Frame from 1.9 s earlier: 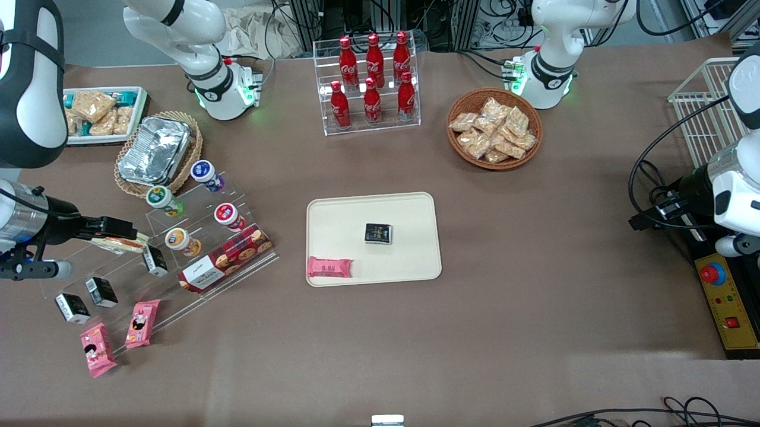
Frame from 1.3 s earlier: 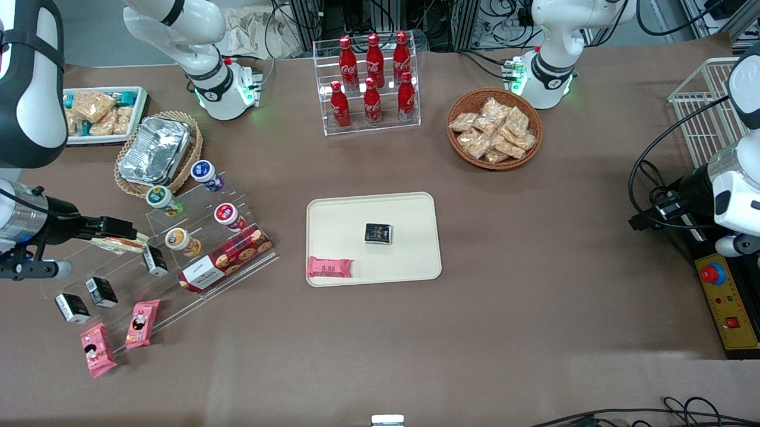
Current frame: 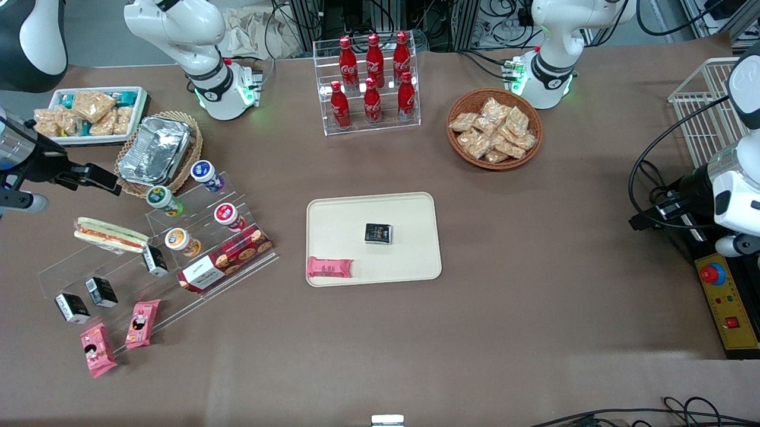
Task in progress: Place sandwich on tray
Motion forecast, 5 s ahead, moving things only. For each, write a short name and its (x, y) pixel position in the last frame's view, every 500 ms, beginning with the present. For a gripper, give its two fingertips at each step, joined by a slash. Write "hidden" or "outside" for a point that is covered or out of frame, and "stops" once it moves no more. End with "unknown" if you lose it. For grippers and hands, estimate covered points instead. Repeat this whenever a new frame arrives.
wrapped sandwich: (112, 236) (112, 236) (112, 236) (112, 236) (112, 236) (112, 236) (111, 237) (107, 240) (91, 248) (111, 251) (176, 247)
gripper: (79, 186)/(118, 191) (78, 186)/(108, 205) (81, 190)/(95, 221) (87, 202)/(90, 237) (93, 211)/(95, 245) (89, 211)/(84, 245) (95, 214)/(88, 247) (94, 229)/(91, 242) (74, 239)/(71, 246) (82, 242)/(79, 249) (178, 236)/(179, 243)

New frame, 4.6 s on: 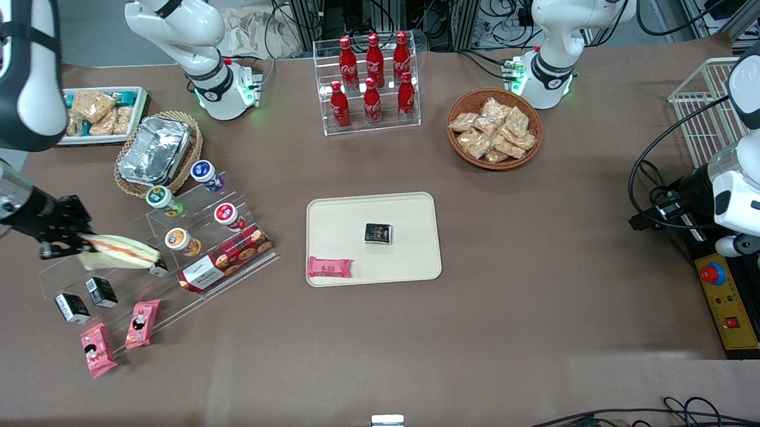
wrapped sandwich: (120, 251) (197, 245) (273, 238) (350, 232) (371, 242) (381, 250) stops
gripper: (101, 243)/(99, 251) (200, 230)/(200, 237) (277, 213)/(278, 219) (334, 226)/(335, 232) (357, 239)/(358, 245) (369, 243)/(370, 251) (366, 239)/(371, 265) (329, 237)/(348, 263) (283, 240)/(318, 254) (184, 240)/(225, 244) (82, 220)/(127, 222)

